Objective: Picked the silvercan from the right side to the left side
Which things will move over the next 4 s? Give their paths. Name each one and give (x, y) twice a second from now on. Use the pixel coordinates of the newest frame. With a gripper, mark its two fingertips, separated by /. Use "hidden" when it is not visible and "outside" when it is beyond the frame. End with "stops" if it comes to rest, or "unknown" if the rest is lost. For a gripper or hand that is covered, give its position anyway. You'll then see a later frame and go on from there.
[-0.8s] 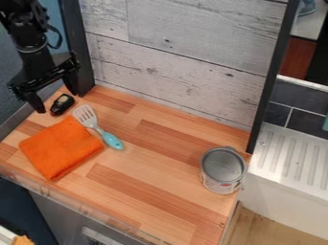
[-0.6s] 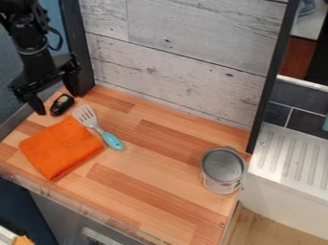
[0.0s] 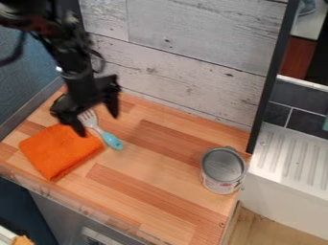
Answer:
silver can: (223, 170) (223, 170) (223, 170) (223, 168) (222, 163) (198, 147) (174, 132) (144, 121) (126, 115)
black robot gripper: (83, 136)/(116, 118) (149, 164)/(183, 145) (206, 188)/(241, 168) (226, 195)/(261, 175) (223, 189)/(255, 171) (199, 171)/(229, 153) (176, 153)/(203, 136) (146, 141)/(172, 124) (128, 130)/(153, 112)

